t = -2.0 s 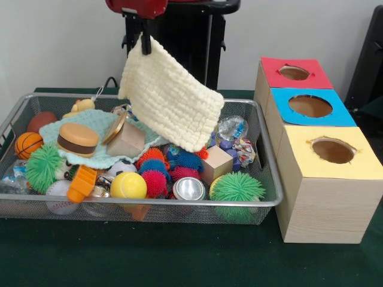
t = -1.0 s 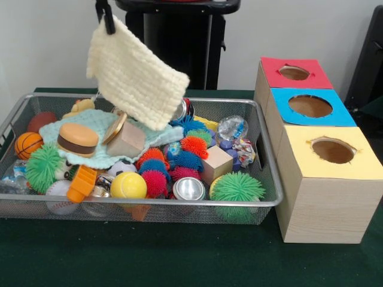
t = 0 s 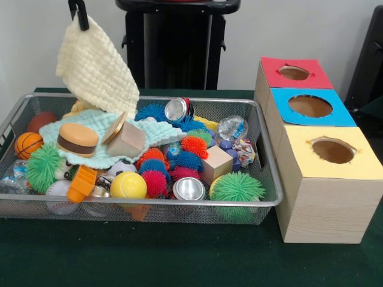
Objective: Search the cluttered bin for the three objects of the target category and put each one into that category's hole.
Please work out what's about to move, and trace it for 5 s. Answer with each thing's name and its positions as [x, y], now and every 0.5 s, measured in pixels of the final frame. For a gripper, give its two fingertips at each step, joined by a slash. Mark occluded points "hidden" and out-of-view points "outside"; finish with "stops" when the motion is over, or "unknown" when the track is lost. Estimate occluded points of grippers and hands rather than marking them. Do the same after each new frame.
cream cloth: [95, 71] [94, 70] [100, 71] [103, 72] [99, 86] [96, 96] stops
gripper: [78, 27]/[78, 27] [81, 28]/[81, 28] [91, 29]/[91, 29] [91, 30]/[91, 30] [101, 32]/[82, 30] [102, 36]/[82, 34] [115, 43]/[94, 41] [137, 48]/[116, 46] [153, 47]/[132, 46] [186, 51]/[164, 50] [220, 66]/[199, 66]

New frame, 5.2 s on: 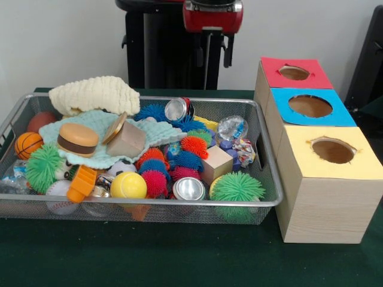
gripper: [221, 67]/[200, 66] [238, 78]/[218, 77] [238, 84]/[219, 82] [230, 93]/[212, 91] [228, 97]/[210, 95] [227, 98]/[210, 96] [226, 99]/[210, 97] [226, 107]/[210, 105] [226, 110]/[210, 109] [223, 108]/[206, 105] [219, 90]/[201, 87]

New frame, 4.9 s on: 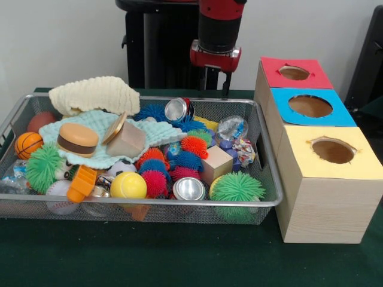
gripper: [219, 96]/[201, 94] [220, 79]/[202, 76] [224, 75]/[205, 72] [235, 70]/[217, 68] [236, 73]/[219, 71] [235, 80]/[219, 78] [233, 93]/[216, 91] [231, 91]/[215, 89] [233, 79]/[217, 76] [236, 79]/[219, 76] [251, 66]/[233, 64]

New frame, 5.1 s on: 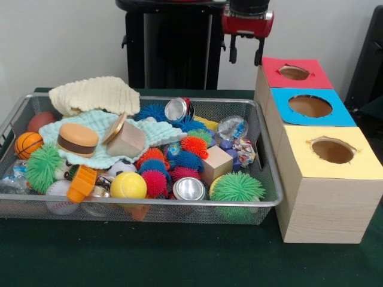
gripper: [251, 60]/[233, 58] [243, 53]/[226, 51] [229, 60]/[213, 57] [223, 71]/[207, 68] [231, 73]/[215, 70] [234, 76]/[218, 74] [227, 83]/[212, 81] [225, 95]/[209, 93] [228, 95]/[212, 92] [227, 99]/[211, 96] [217, 118]/[201, 115]

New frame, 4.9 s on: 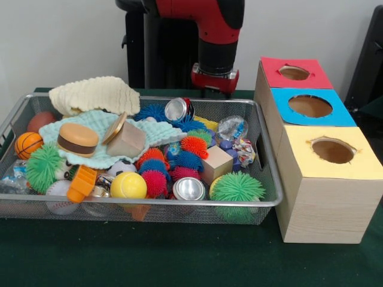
gripper: [220, 112]/[204, 109] [216, 117]/[200, 113] [214, 113]/[198, 109] [218, 107]/[201, 103] [221, 83]/[203, 78] [213, 82]/[192, 76] [195, 117]/[173, 110] [200, 120]/[178, 113] [236, 105]/[212, 99] [245, 101]/[222, 96] [240, 101]/[219, 96]

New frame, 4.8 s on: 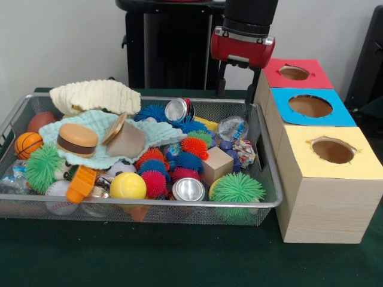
gripper: [241, 102]/[219, 97] [239, 97]/[219, 92] [238, 89]/[219, 85] [243, 90]/[225, 86] [241, 91]/[222, 87] [219, 90]/[219, 90] [216, 87]/[216, 87] [222, 89]/[222, 89] [219, 99]/[219, 99] [216, 108]/[216, 108] [206, 117]/[206, 117]

